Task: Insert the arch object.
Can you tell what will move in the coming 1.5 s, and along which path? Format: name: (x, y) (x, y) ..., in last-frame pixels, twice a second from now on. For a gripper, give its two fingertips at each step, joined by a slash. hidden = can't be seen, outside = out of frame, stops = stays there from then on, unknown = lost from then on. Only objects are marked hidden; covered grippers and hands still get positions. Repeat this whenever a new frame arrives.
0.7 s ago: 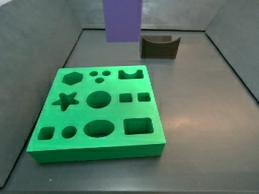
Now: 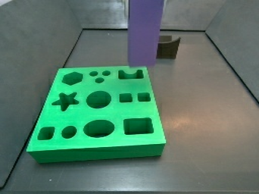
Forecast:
purple arch block: (144, 28) (136, 38) (136, 50) (136, 57)
robot gripper: (127, 19)/(163, 19) (119, 32)/(153, 32) (120, 46)/(152, 46) (121, 54)/(152, 54)

